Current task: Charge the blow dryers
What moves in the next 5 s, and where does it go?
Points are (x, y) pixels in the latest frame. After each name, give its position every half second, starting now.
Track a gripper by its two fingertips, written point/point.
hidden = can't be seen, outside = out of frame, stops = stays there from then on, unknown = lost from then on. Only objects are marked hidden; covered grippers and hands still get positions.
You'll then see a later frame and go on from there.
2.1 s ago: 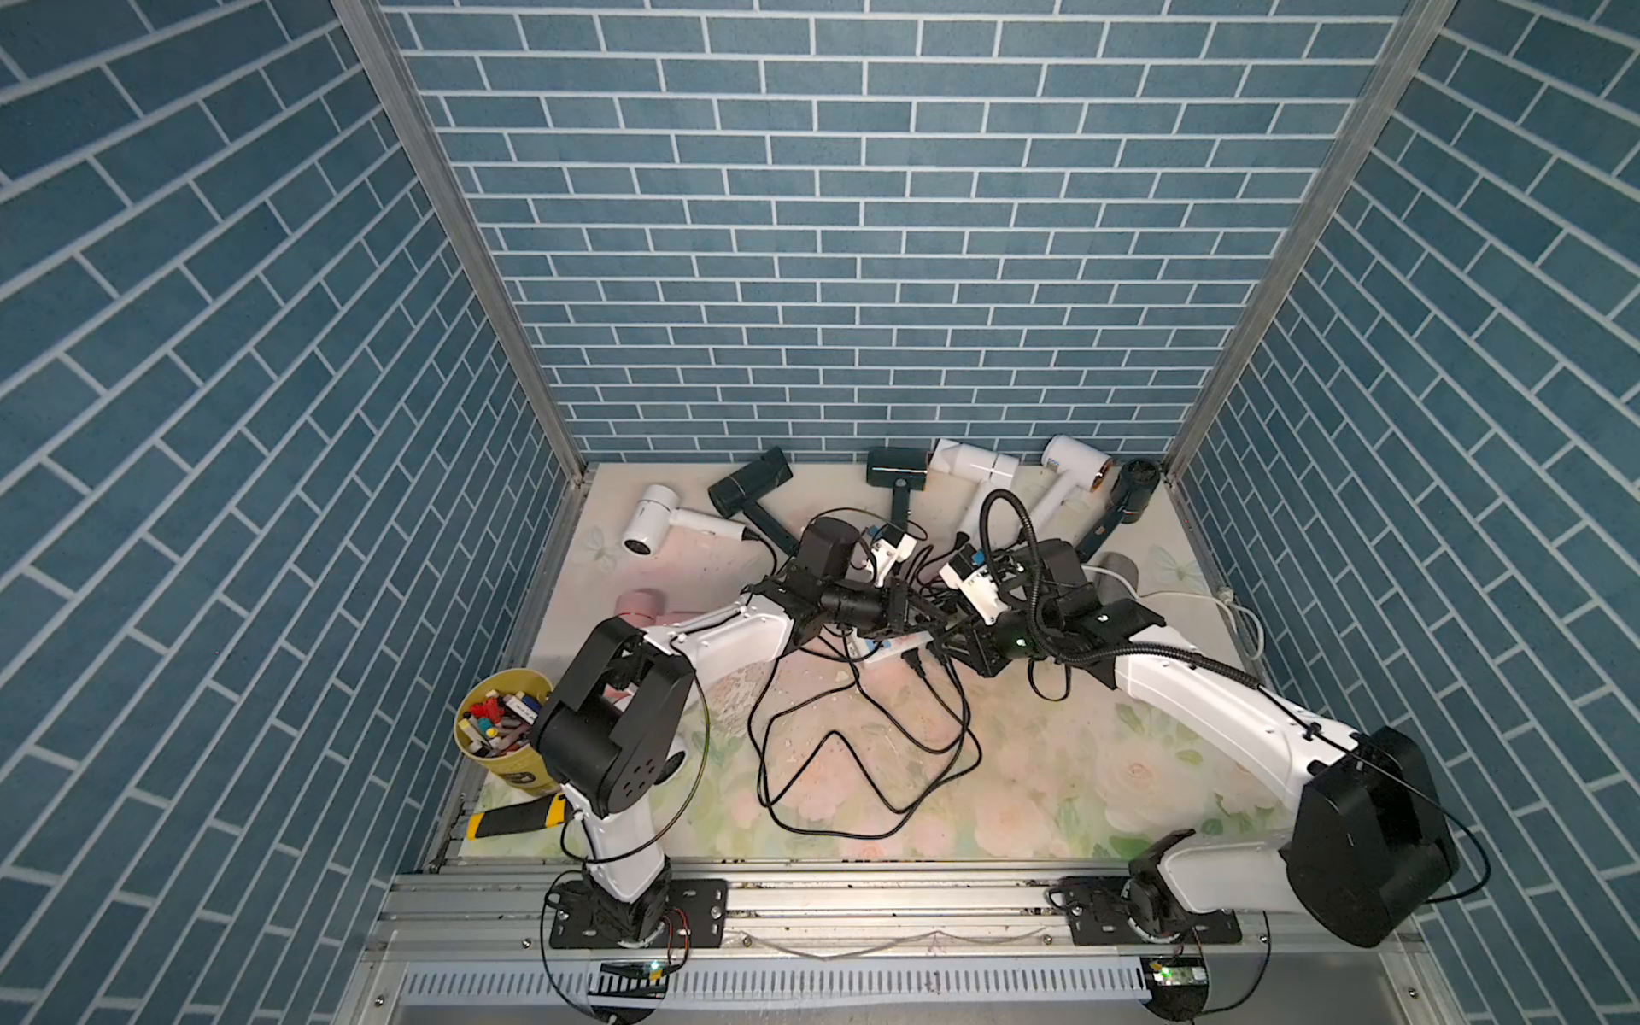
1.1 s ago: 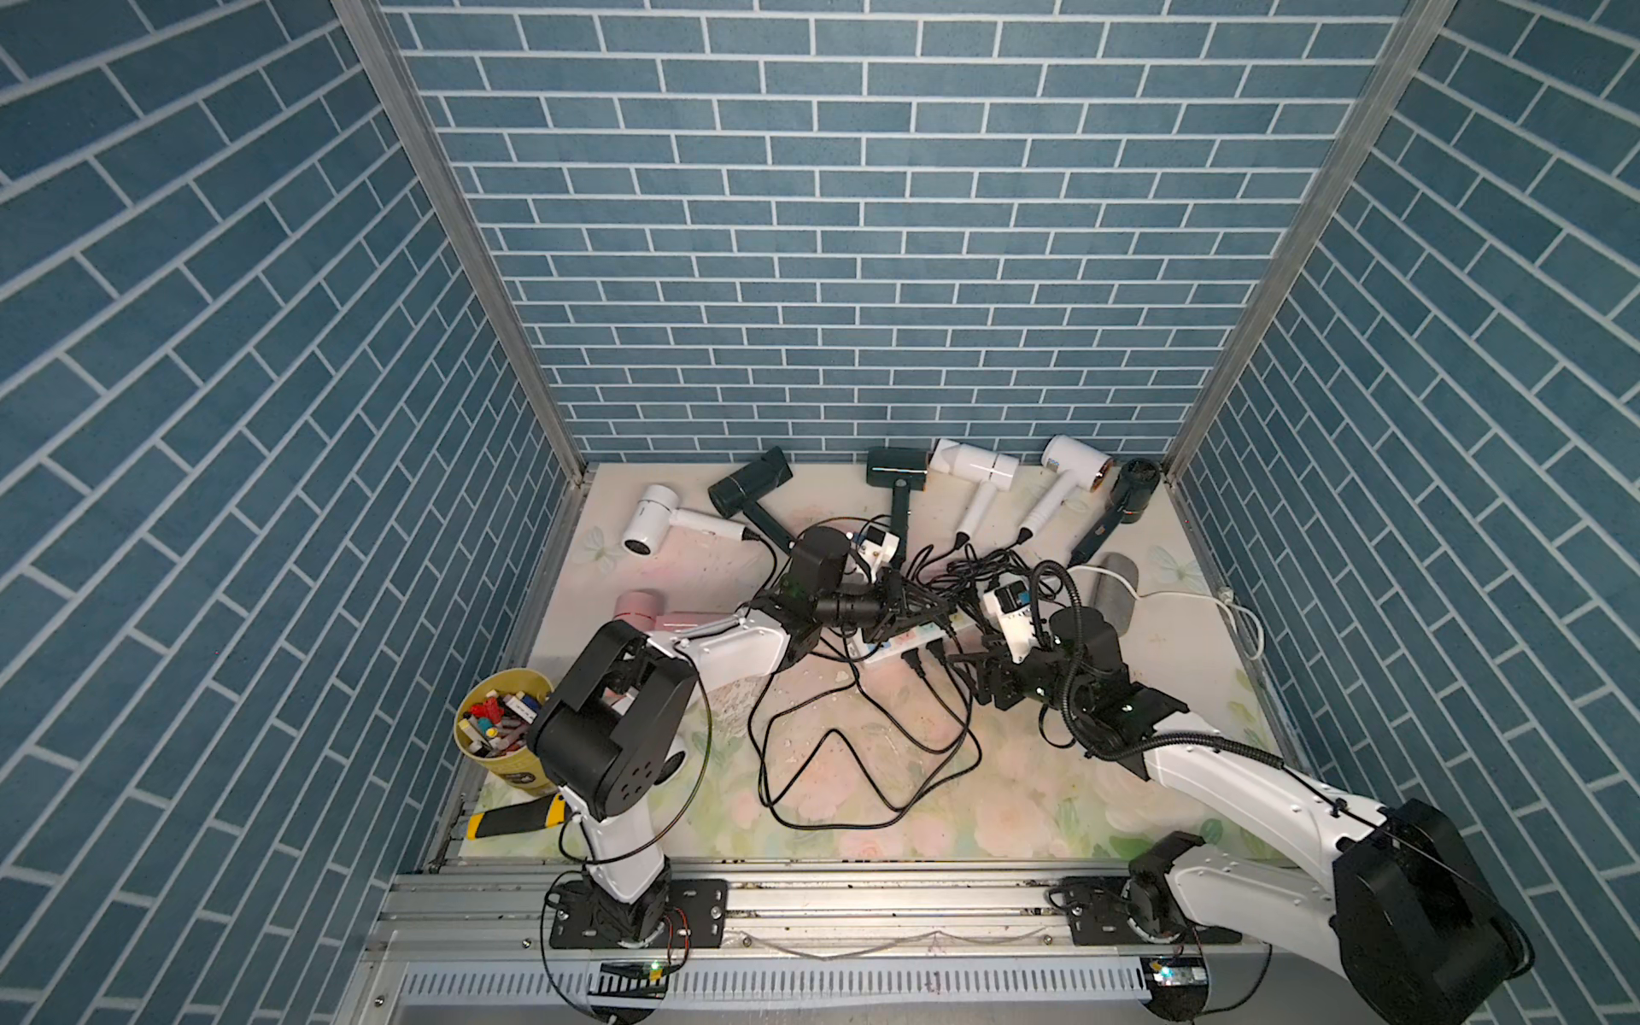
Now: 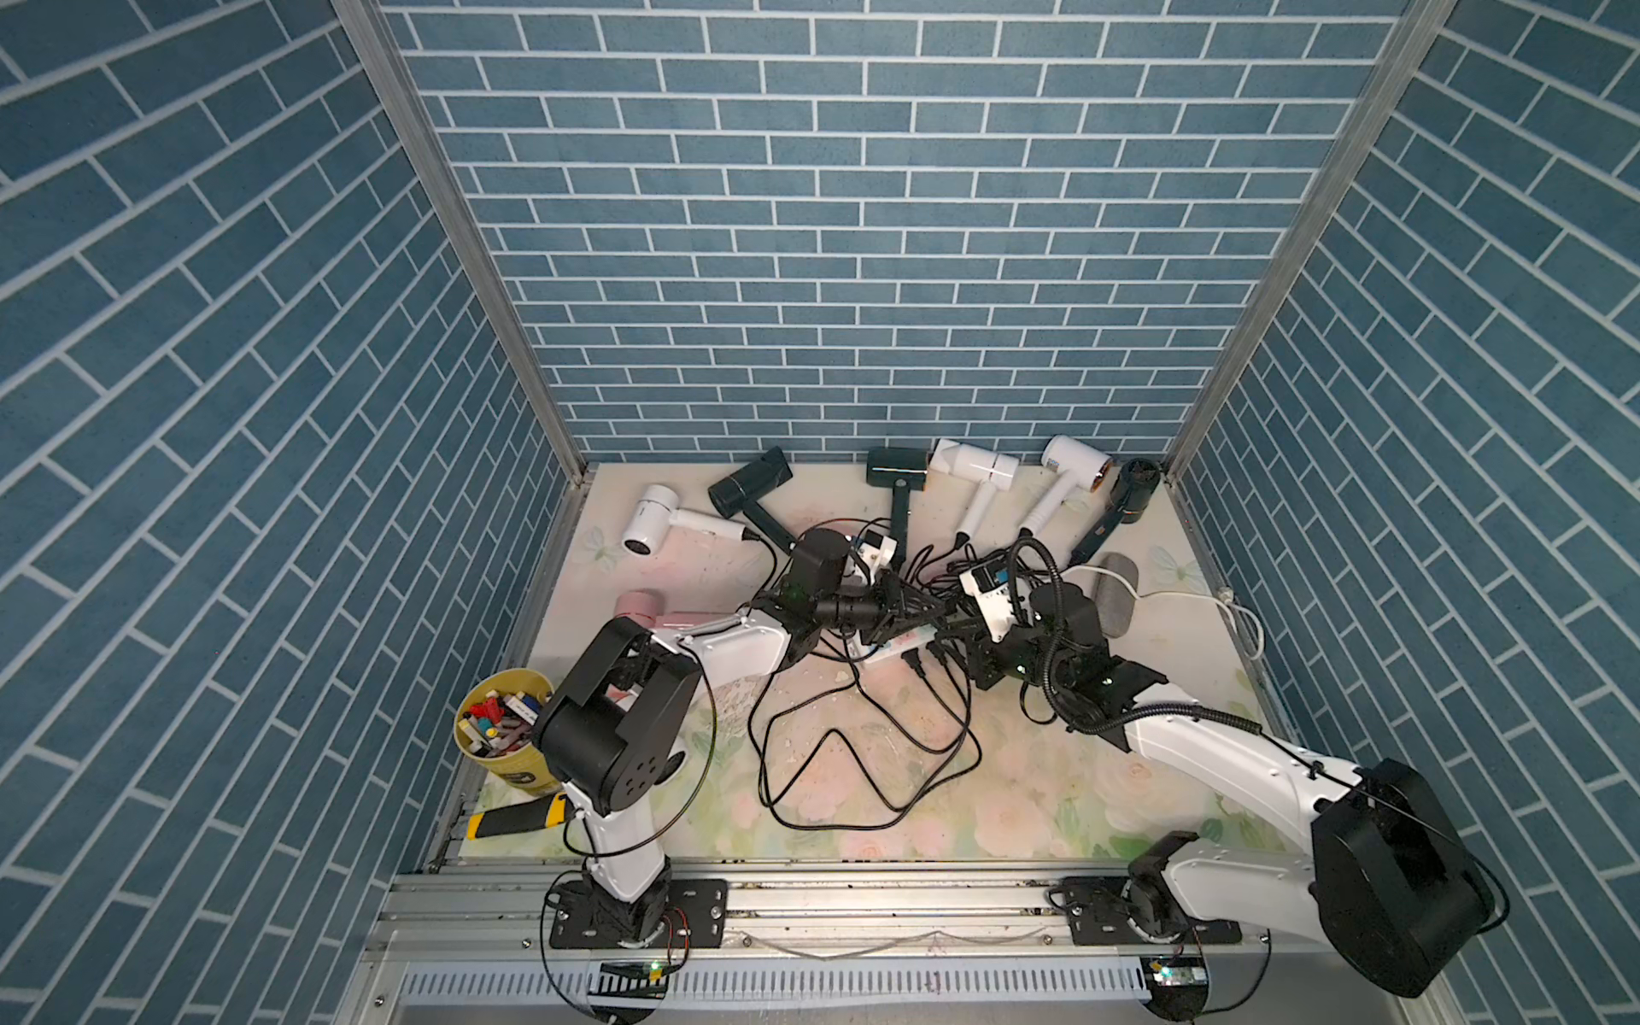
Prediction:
robot's left gripper: (937, 613)/(943, 608) (929, 624)/(943, 611) (874, 573)/(895, 561) (865, 582)/(883, 574) (895, 579)/(912, 573) (910, 586)/(925, 579) (920, 588)/(935, 582) stops
robot's right gripper: (937, 637)/(952, 628) (940, 639)/(946, 635) (966, 670)/(972, 667) (973, 673)/(979, 670) (967, 657)/(973, 654) stops

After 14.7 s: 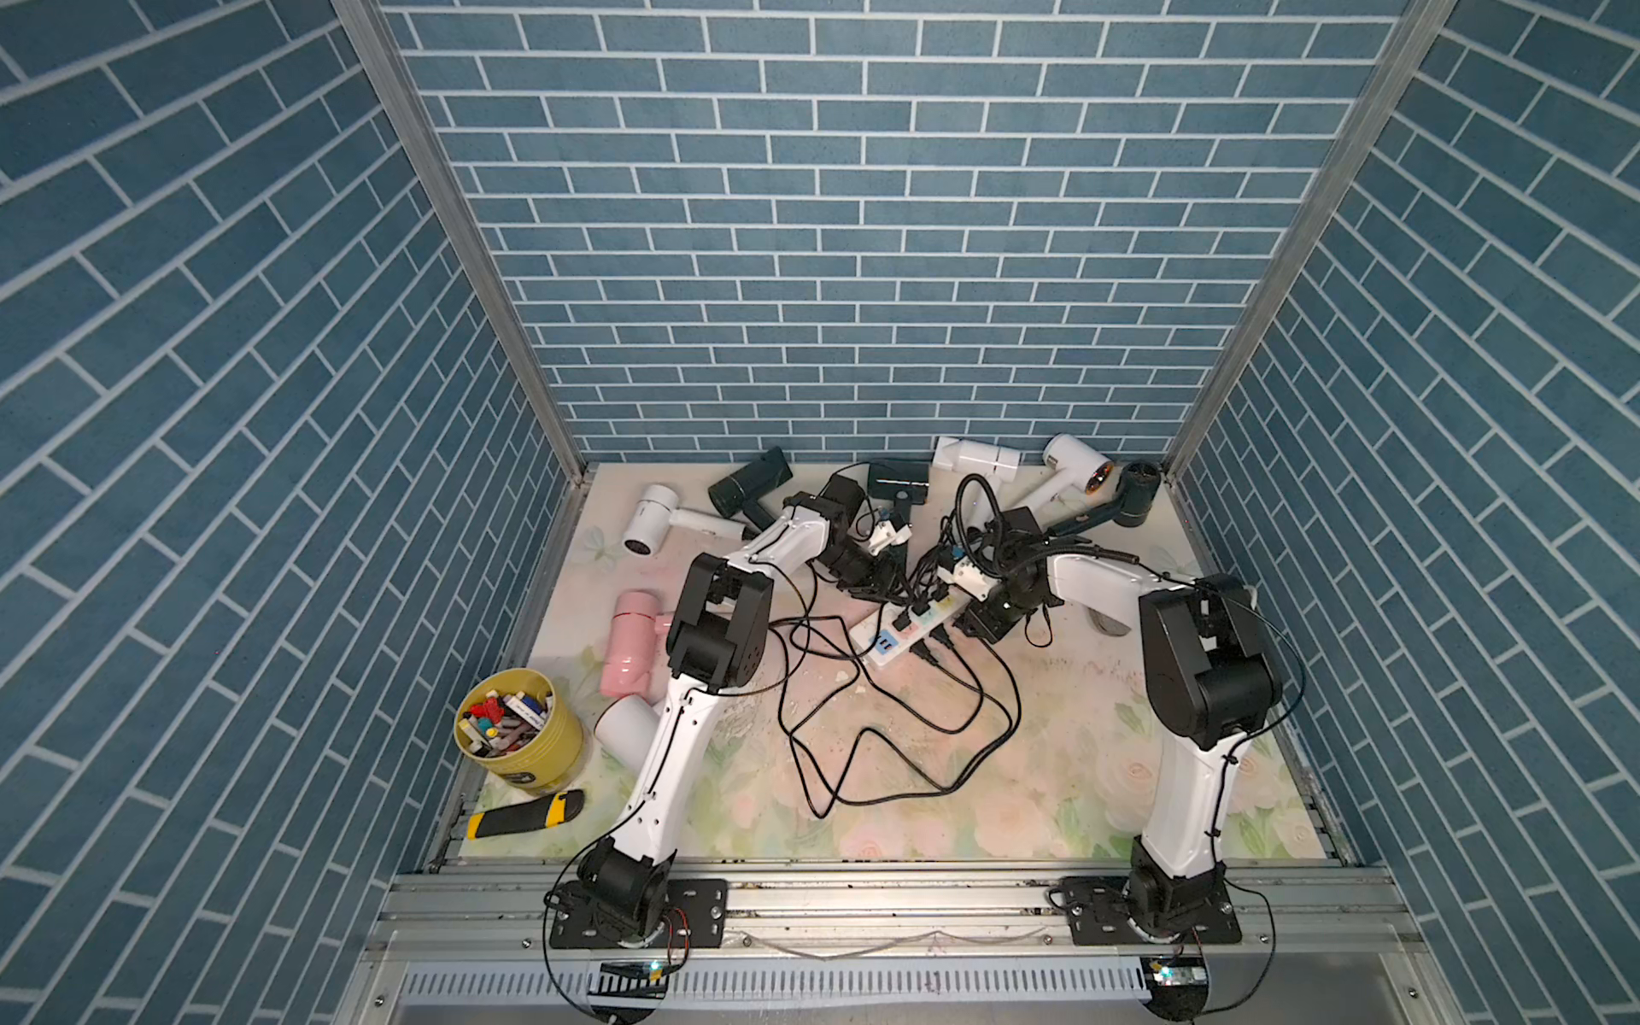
robot's left gripper: (901, 604)/(916, 604) (901, 604)/(916, 604) (901, 603)/(916, 603) (901, 604)/(916, 604) (881, 616)/(896, 615) (875, 620)/(891, 616) (863, 611)/(893, 604) (829, 588)/(869, 576) (861, 586)/(882, 579) (870, 589)/(888, 584) (882, 579)/(899, 575)
robot's right gripper: (962, 630)/(966, 626) (961, 627)/(966, 623) (960, 627)/(965, 623) (959, 627)/(964, 623) (948, 635)/(953, 630) (941, 638)/(962, 617) (946, 625)/(989, 588) (944, 627)/(975, 599) (947, 653)/(966, 634) stops

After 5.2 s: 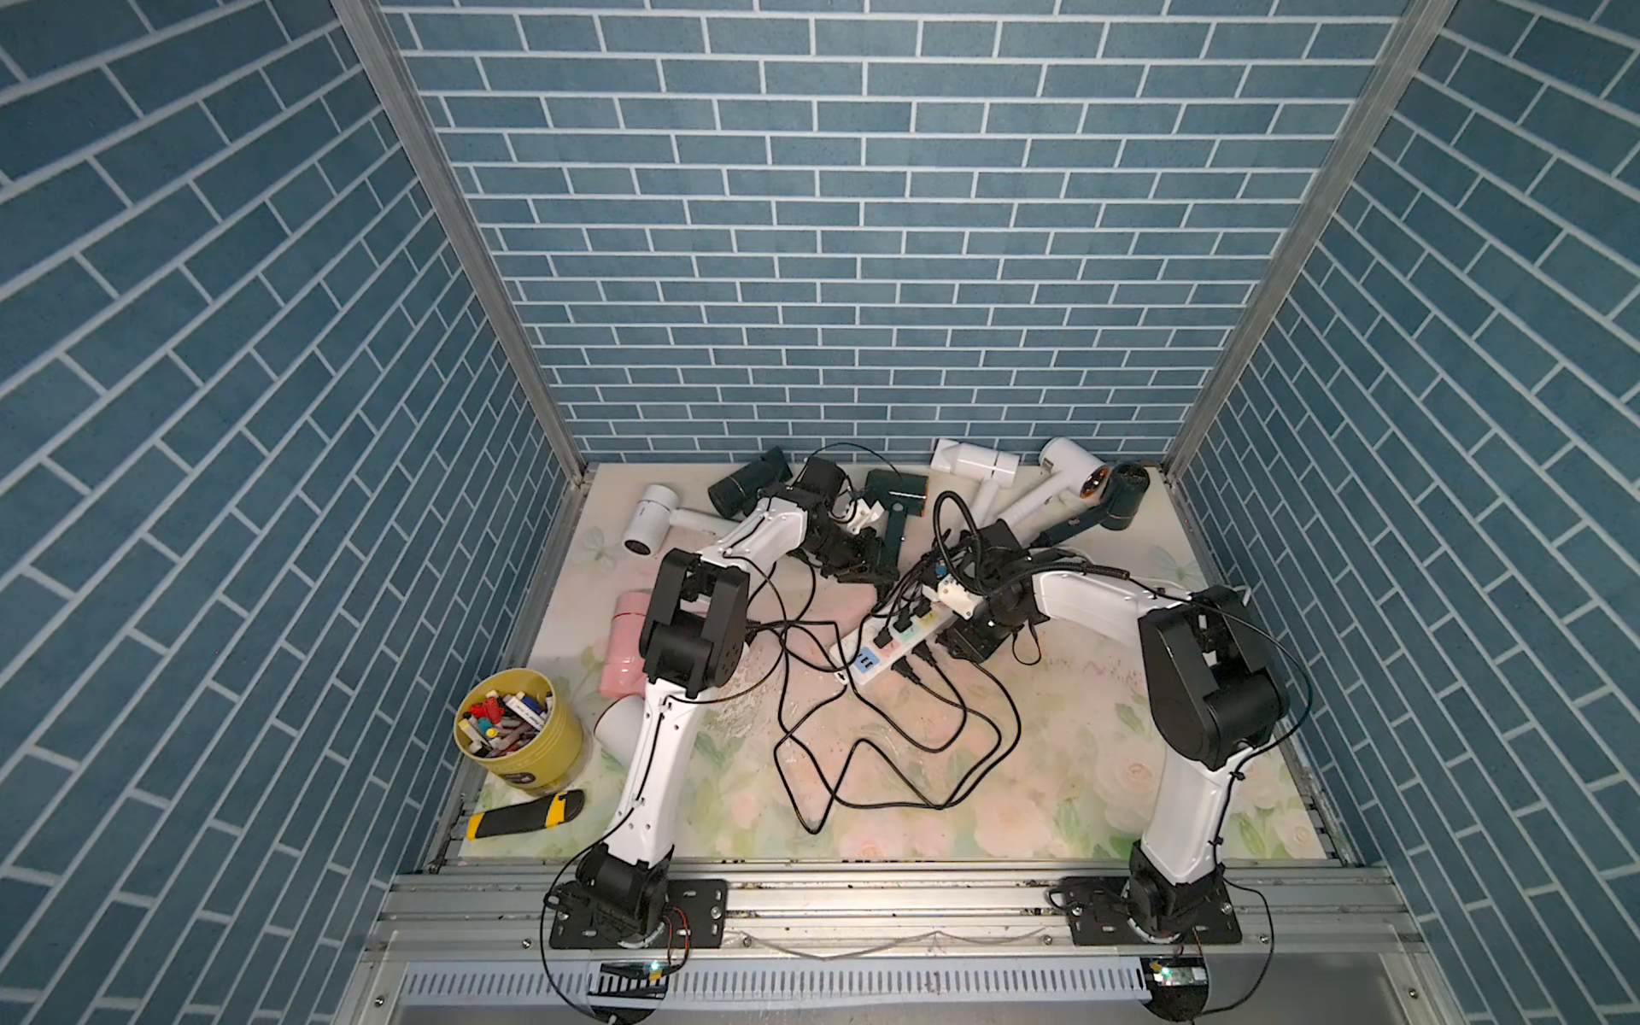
robot's left gripper: (882, 579)/(899, 575) (883, 579)/(899, 575) (892, 589)/(908, 586) (895, 599)/(909, 596) (897, 597)/(911, 595) (900, 594)/(914, 592) (869, 565)/(891, 557) (825, 558)/(862, 543) (805, 594)/(856, 586) (773, 626)/(838, 636) (682, 605)/(753, 604)
robot's right gripper: (951, 656)/(964, 641) (953, 657)/(962, 646) (955, 655)/(958, 650) (953, 653)/(957, 649) (948, 648)/(952, 644) (944, 647)/(949, 645) (932, 636)/(939, 632) (934, 642)/(958, 627) (946, 647)/(993, 617) (987, 676)/(1037, 644) (1066, 603)/(1133, 602)

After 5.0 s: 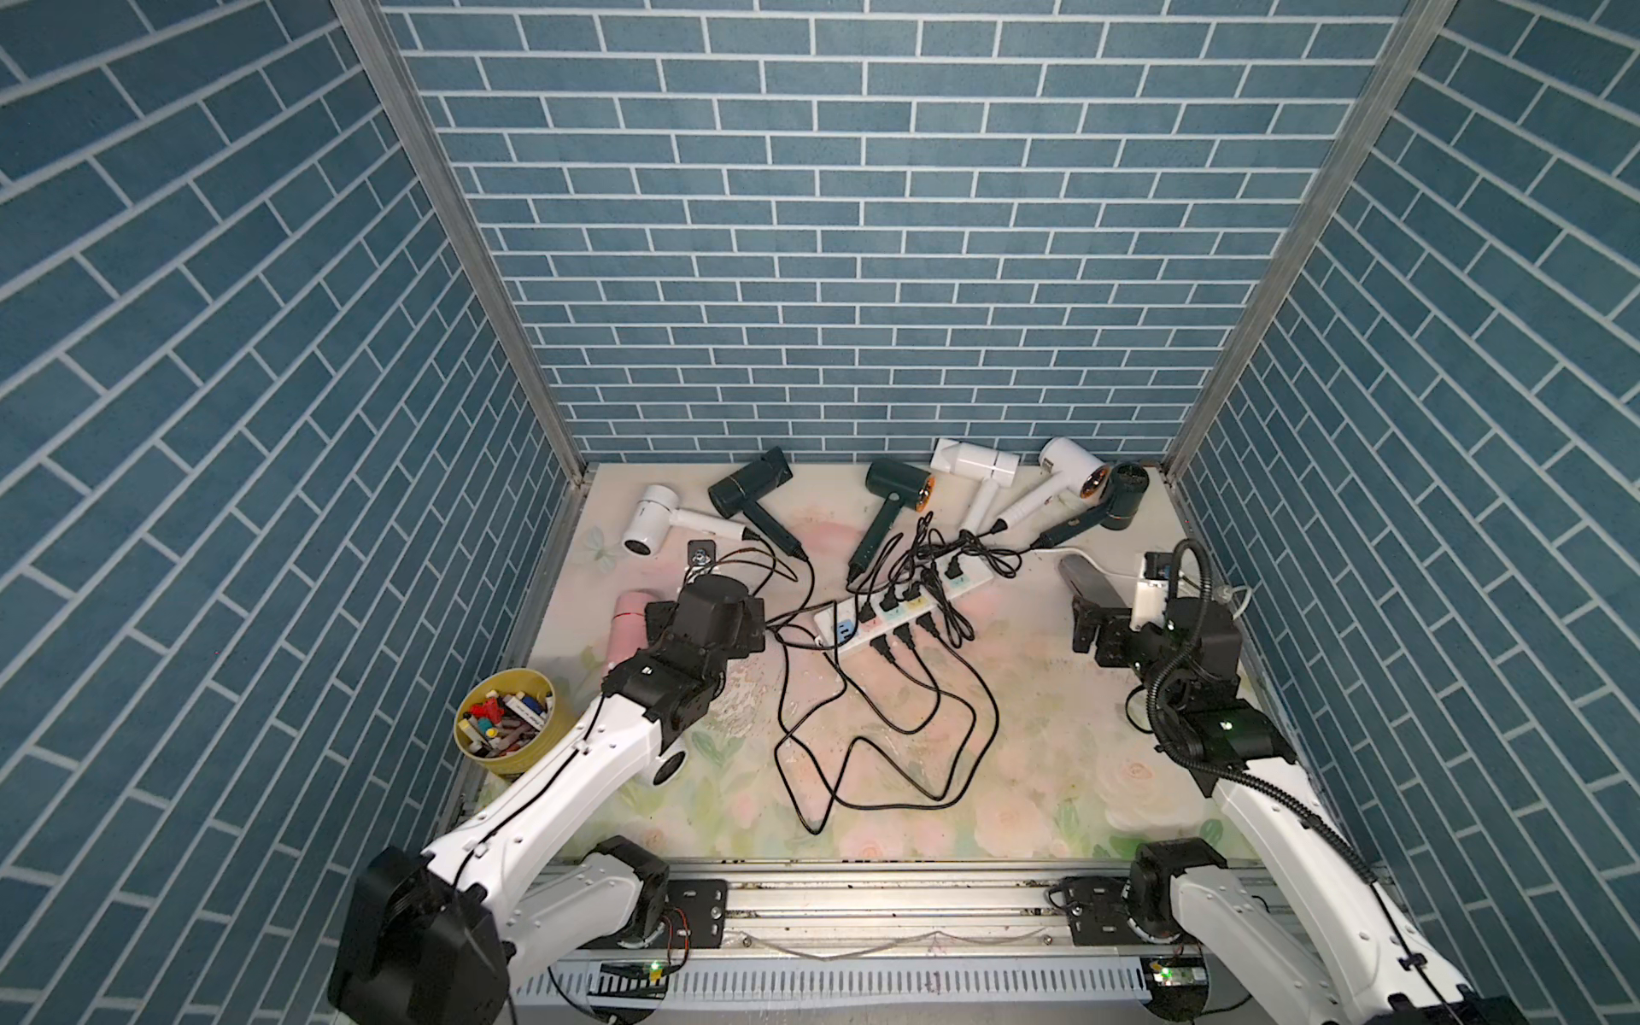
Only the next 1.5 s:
robot's left gripper: (677, 605)/(748, 603) (637, 624)/(706, 622) (646, 610)/(710, 615) (637, 606)/(701, 605)
robot's right gripper: (1075, 600)/(1144, 603) (1129, 631)/(1197, 653) (1110, 620)/(1175, 637) (1091, 597)/(1154, 604)

